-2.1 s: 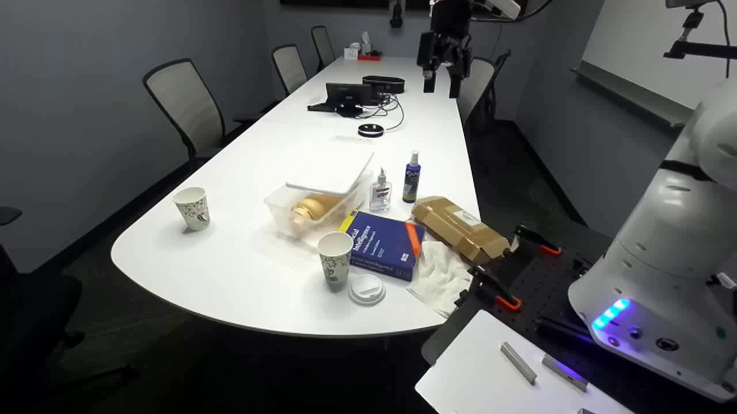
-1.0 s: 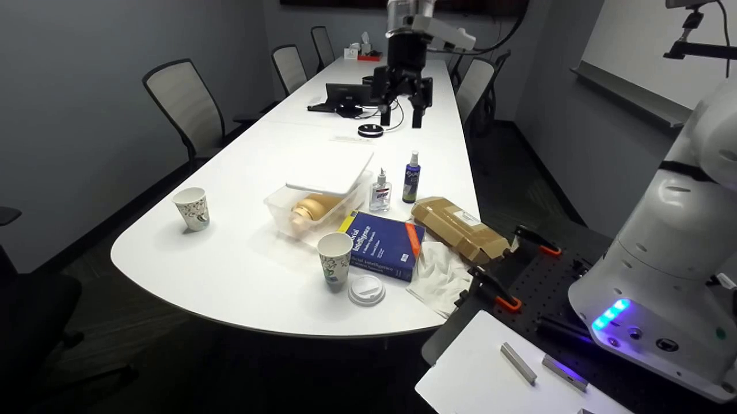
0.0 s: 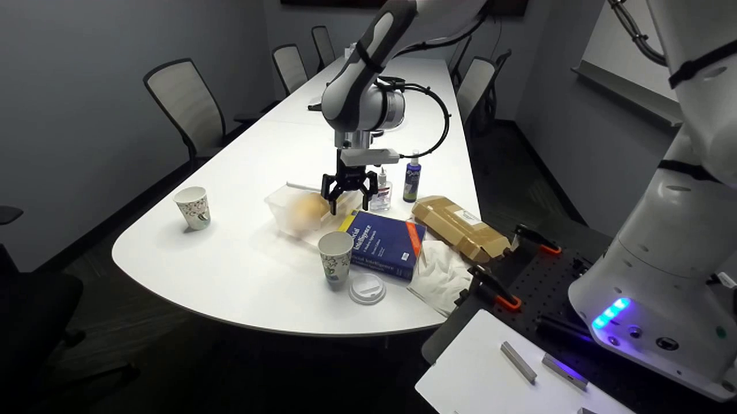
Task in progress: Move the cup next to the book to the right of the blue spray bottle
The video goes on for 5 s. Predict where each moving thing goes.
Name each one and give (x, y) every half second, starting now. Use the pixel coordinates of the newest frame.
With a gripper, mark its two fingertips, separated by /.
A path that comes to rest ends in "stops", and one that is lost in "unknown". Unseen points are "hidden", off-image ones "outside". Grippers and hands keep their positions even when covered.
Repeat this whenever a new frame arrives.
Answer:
gripper: (364, 210)/(335, 214) (361, 213)/(332, 217) (359, 223)/(330, 227) (358, 237)/(328, 241) (356, 235)/(325, 235) (363, 232)/(333, 230) (374, 235)/(344, 232) (373, 239)/(344, 237) (365, 249)/(336, 249) (357, 256)/(344, 256) (351, 256)/(350, 256)

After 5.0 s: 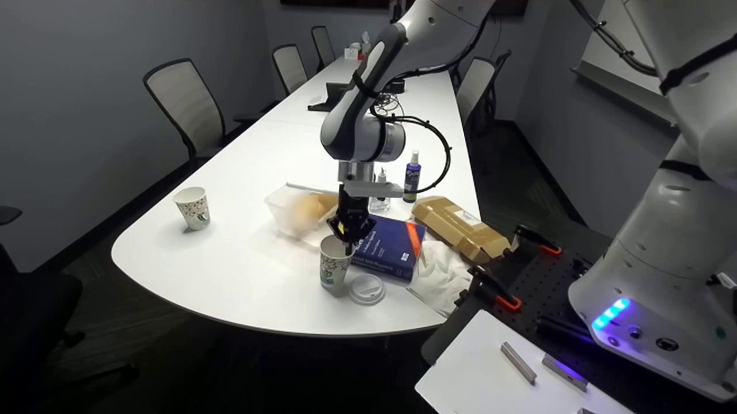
patterned paper cup: (334, 261) (326, 236) (348, 175) (390, 147) (425, 131) (432, 151) (433, 155) (435, 155) (438, 155) (440, 168) (443, 180)
gripper: (351, 256)/(350, 256) (341, 233)/(340, 233) (364, 172)/(363, 172) (408, 136)/(407, 136) (439, 132)/(439, 131) (447, 151)/(446, 151) (446, 155)/(446, 155) (446, 152)/(445, 152) (451, 154)/(450, 154) (457, 168)/(456, 167) (456, 181)/(455, 180)

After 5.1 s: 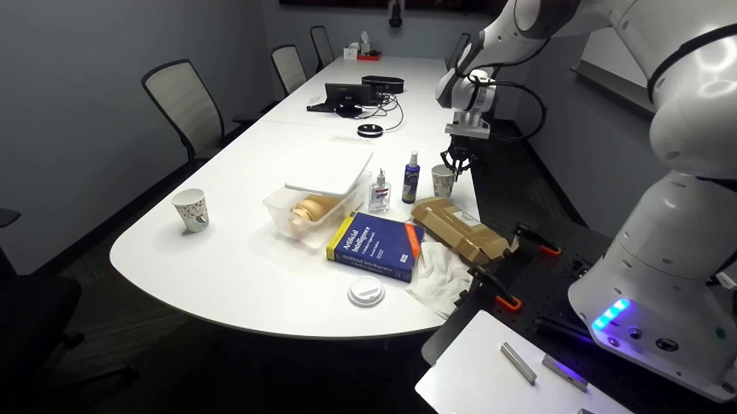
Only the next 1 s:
gripper: (456, 181)/(454, 181) (464, 178)/(448, 175) (467, 155)/(442, 150)

